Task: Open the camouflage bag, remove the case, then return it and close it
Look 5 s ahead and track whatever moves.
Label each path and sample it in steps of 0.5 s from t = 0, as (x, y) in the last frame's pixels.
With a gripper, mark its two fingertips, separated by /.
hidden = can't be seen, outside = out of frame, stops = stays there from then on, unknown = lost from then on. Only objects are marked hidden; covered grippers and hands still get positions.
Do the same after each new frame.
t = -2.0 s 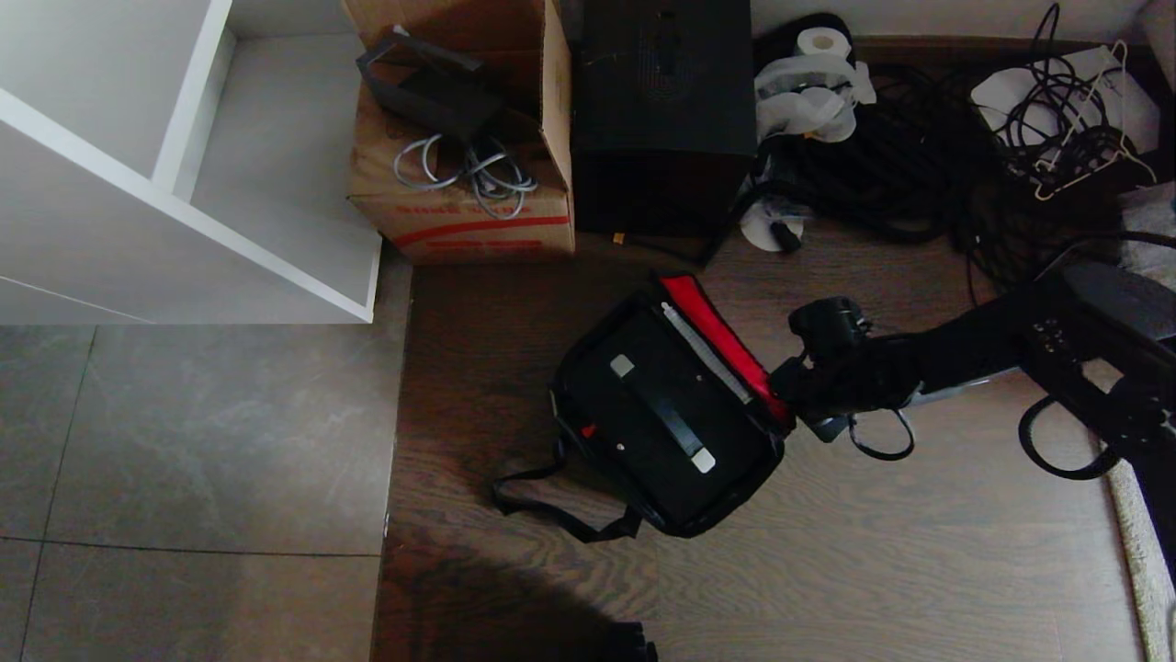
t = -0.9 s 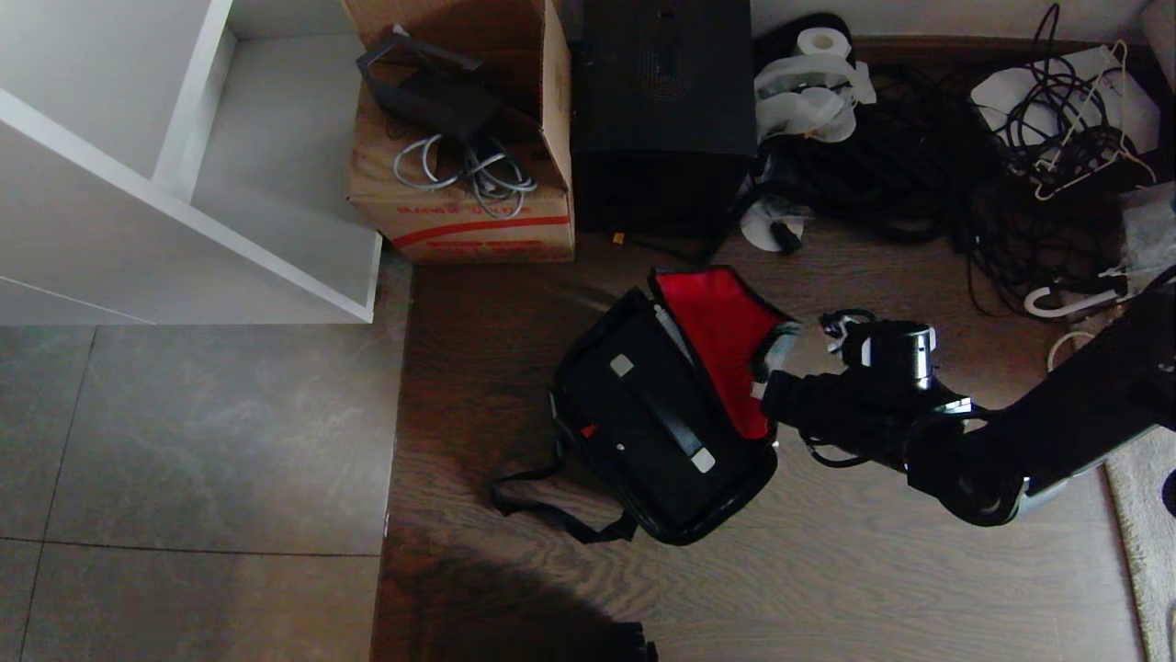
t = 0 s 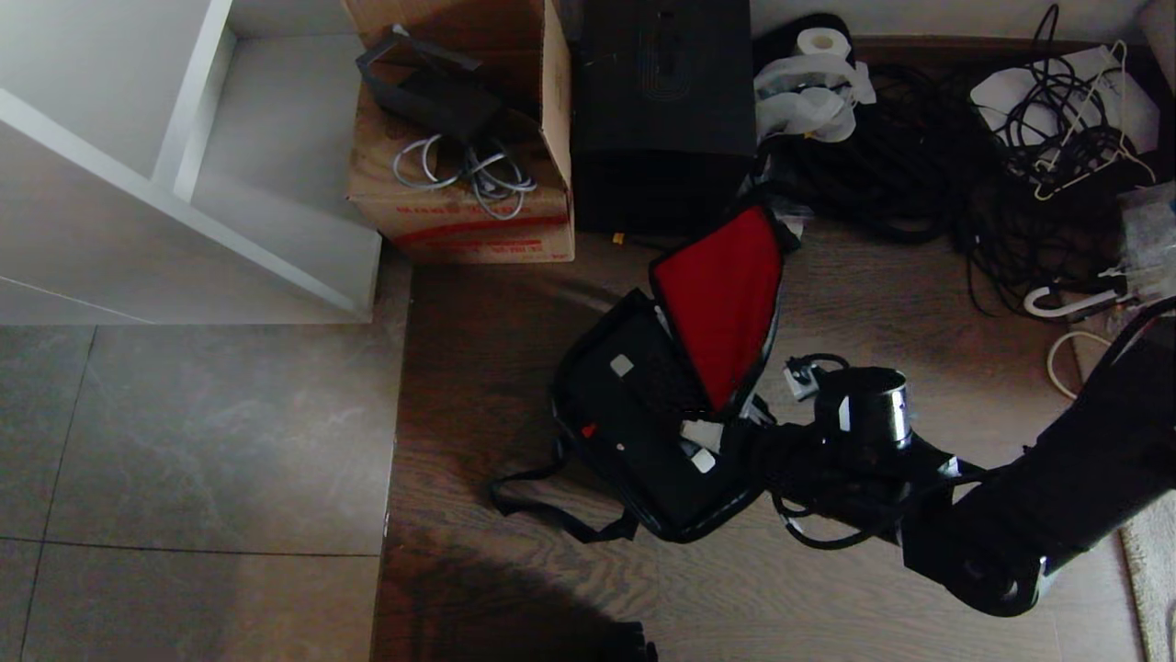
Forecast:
camouflage bag: (671, 383) (661, 401) (654, 406) (654, 406) (654, 406) (654, 406) (654, 406) (654, 405) (656, 408) stops
robot's right gripper: (680, 437)/(727, 455) (655, 492)/(712, 520) (675, 429)/(725, 465) (712, 426)/(765, 457) (709, 455)/(769, 478) (695, 464)/(754, 483) (689, 463)/(747, 482) (704, 475)/(736, 485) (739, 493)/(740, 494) (767, 512)/(769, 513) (754, 506)/(785, 506)

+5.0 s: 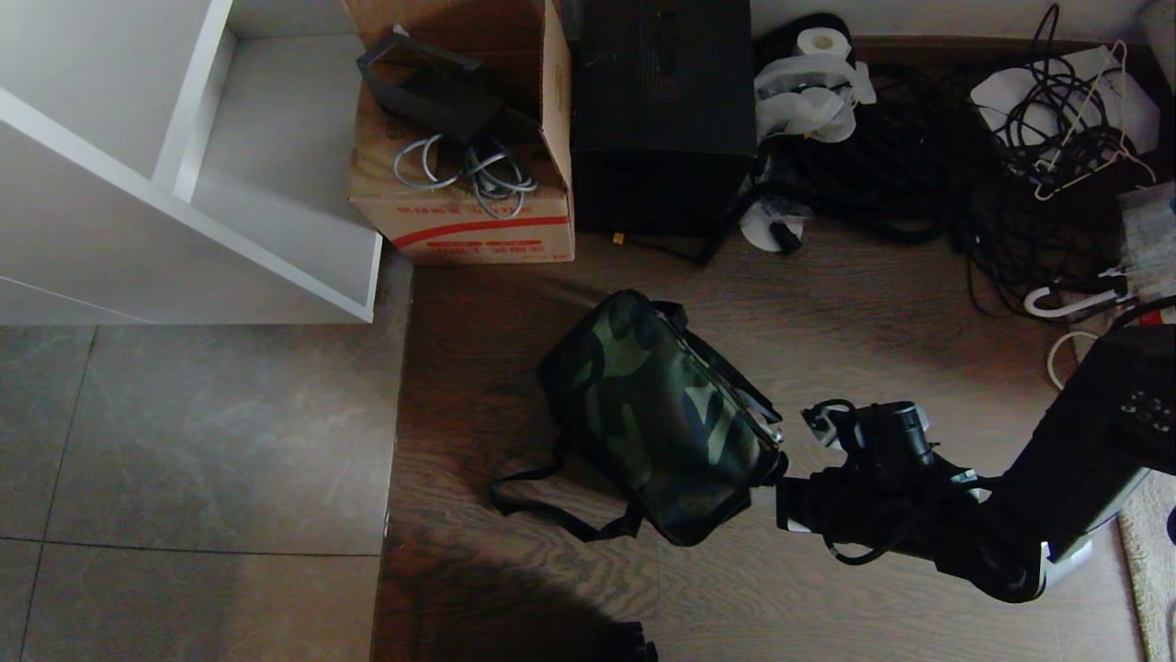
camouflage bag: (660, 416) (660, 416) (660, 416) (660, 416) (660, 416) (660, 416) (660, 416) (659, 425) (657, 444) (655, 465) (652, 488)
robot's right gripper: (754, 506)/(785, 506) (797, 514)/(835, 519) (941, 577)/(942, 577) outside outside outside stops

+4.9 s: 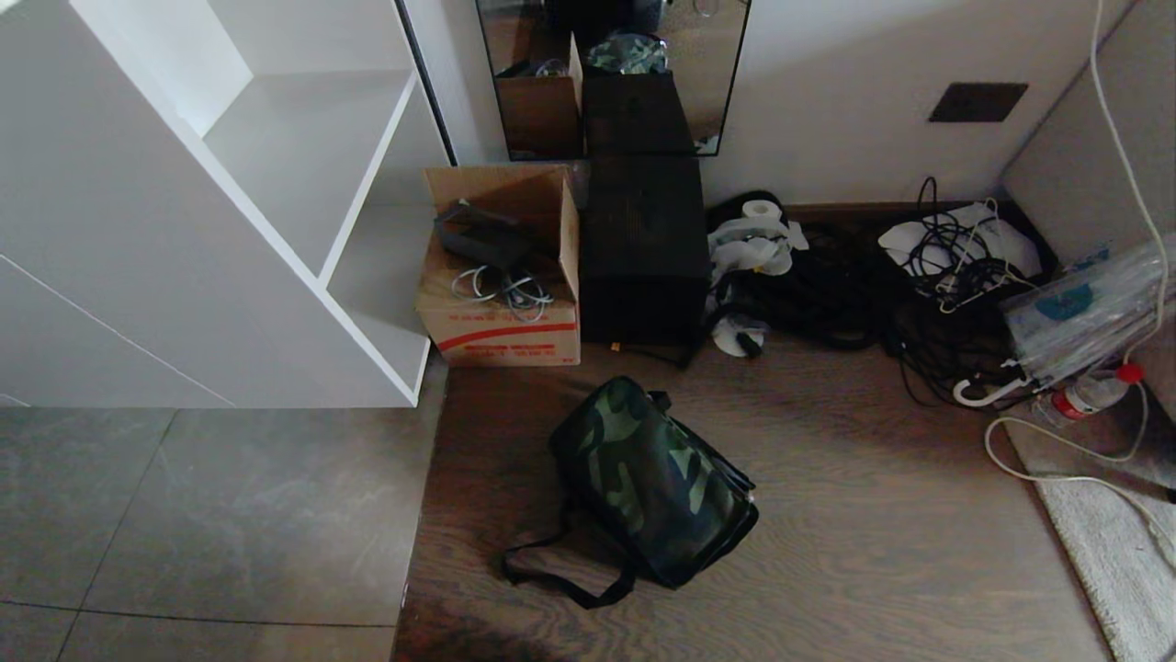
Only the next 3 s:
camouflage bag: (652, 482) (650, 506) (650, 532) (649, 557) (649, 582) (649, 600) (649, 605)

